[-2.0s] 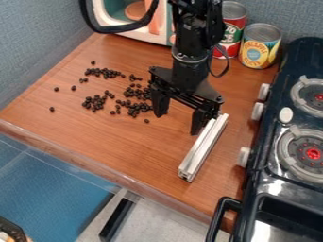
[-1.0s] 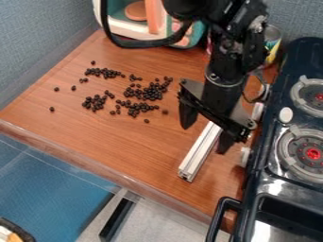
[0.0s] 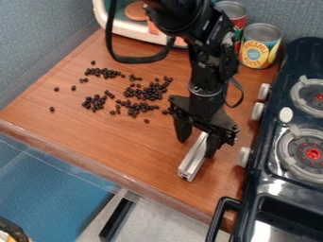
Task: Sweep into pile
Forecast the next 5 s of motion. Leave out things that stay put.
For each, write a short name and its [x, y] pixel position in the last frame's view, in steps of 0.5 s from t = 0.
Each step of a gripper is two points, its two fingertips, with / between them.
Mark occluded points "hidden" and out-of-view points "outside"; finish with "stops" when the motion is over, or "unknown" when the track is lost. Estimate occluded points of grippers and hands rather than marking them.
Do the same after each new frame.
silver metal bar: [203, 147] [193, 135] [170, 101] [130, 77] [85, 63] [59, 57] [58, 66] [58, 69] [54, 74] [53, 77] [56, 79]
black robot gripper: [182, 142]/[208, 157] [182, 138]/[198, 147] [159, 106]/[174, 113] [119, 81]/[132, 88] [74, 64]/[87, 72] [47, 58]/[61, 65] [46, 66]/[60, 74] [46, 70]/[59, 77] [43, 75]/[56, 82] [42, 78]/[55, 85] [44, 80]/[57, 89]

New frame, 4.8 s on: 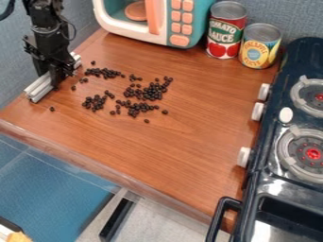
silver metal bar: [54, 77] [58, 82] [63, 88] [81, 95] [99, 101] [119, 109] [143, 119] [158, 121] [133, 85] [91, 51] [75, 45]
black beans: [124, 93] [124, 93] [125, 94] [128, 95] [131, 96] [137, 99] [150, 106] [161, 112] stops
black robot gripper: [42, 78]/[55, 86] [46, 84]/[60, 92] [51, 89]/[65, 98] [70, 96]/[83, 104] [88, 103]/[102, 110] [107, 111]/[122, 118] [131, 121]/[146, 129] [146, 125]/[163, 132] [122, 89]/[138, 95] [79, 53]/[94, 59] [63, 47]/[77, 54]

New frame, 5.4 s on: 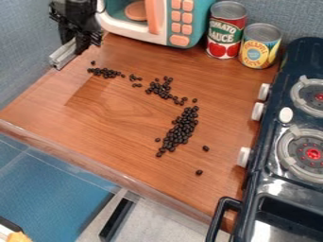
silver metal bar: [78, 44] [77, 54] [73, 60] [81, 63] [97, 67] [123, 73] [142, 81] [156, 89] [167, 99] [174, 101] [166, 75]
black beans: [161, 112] [161, 112] [161, 112] [162, 112] [163, 113] [167, 113] [171, 115] [176, 117] [179, 119] [182, 120] [182, 120]
black robot gripper: [66, 46]/[78, 55] [64, 55]/[76, 65] [60, 62]/[72, 71] [68, 65]/[82, 74] [86, 68]/[99, 77] [113, 73]/[125, 83] [131, 81]/[143, 92] [144, 89]/[156, 100] [155, 98]/[167, 109] [162, 100]/[174, 112] [153, 75]/[166, 86]

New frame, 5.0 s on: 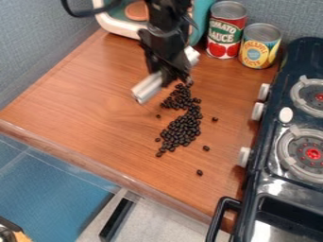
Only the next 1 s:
silver metal bar: [166, 75] [150, 75] [147, 81]
black robot gripper: [153, 75]/[166, 86] [139, 75]/[150, 86] [135, 80]/[146, 91]

